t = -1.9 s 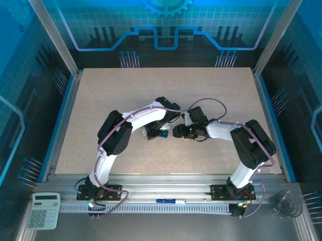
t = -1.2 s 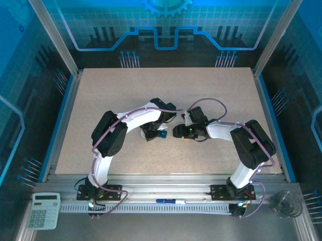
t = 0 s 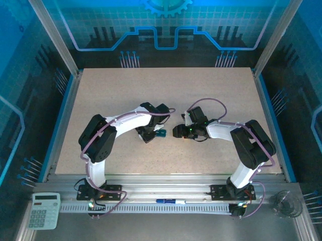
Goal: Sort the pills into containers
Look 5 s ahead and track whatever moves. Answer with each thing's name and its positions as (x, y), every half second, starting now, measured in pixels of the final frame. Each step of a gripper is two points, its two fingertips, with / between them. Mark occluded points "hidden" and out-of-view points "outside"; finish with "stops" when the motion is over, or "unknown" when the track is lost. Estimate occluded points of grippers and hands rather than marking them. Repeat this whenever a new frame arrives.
white pill bottle: (147, 134) (147, 134) (147, 134) (147, 133) (148, 128) (150, 111) (165, 95) (166, 89) (168, 86) (169, 88) (170, 89)
robot's left gripper: (141, 134)/(145, 140) (140, 135)/(145, 140) (140, 136)/(145, 141) (141, 135)/(147, 140) (141, 129)/(147, 133) (147, 113)/(154, 117) (163, 95)/(169, 100) (169, 84)/(174, 90) (168, 85)/(173, 91) (170, 86)/(174, 93) (170, 88)/(174, 94)
robot's right gripper: (174, 134)/(181, 135) (174, 134)/(181, 135) (174, 134)/(181, 135) (174, 134)/(181, 135) (173, 131)/(181, 131) (181, 113)/(189, 114) (196, 105)/(207, 108) (195, 111)/(207, 113) (195, 117)/(206, 117) (196, 120)/(206, 120) (197, 120)/(205, 120)

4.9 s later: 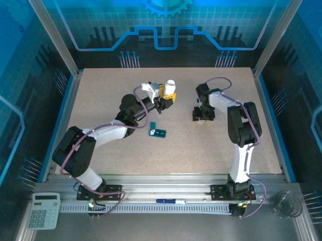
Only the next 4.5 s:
white pill bottle: (170, 89) (170, 90) (171, 95) (173, 102) (176, 105) (177, 107) stops
white bottle cap: (201, 120) (201, 120) (199, 112) (196, 94) (190, 94) (185, 98) (182, 101) (181, 103) stops
robot's left gripper: (170, 88)/(174, 94) (170, 90)/(174, 96) (171, 94)/(175, 100) (173, 101)/(177, 107) (176, 104)/(179, 110) (177, 105)/(180, 112) (177, 105)/(180, 111) (177, 106)/(180, 113) stops
robot's right gripper: (196, 120)/(205, 120) (198, 120)/(205, 120) (195, 111)/(202, 112) (192, 94)/(199, 94) (187, 91)/(194, 92) (180, 99)/(187, 98) (179, 102)/(186, 102) (177, 104)/(183, 103) (176, 106)/(182, 105) (175, 106)/(182, 107)

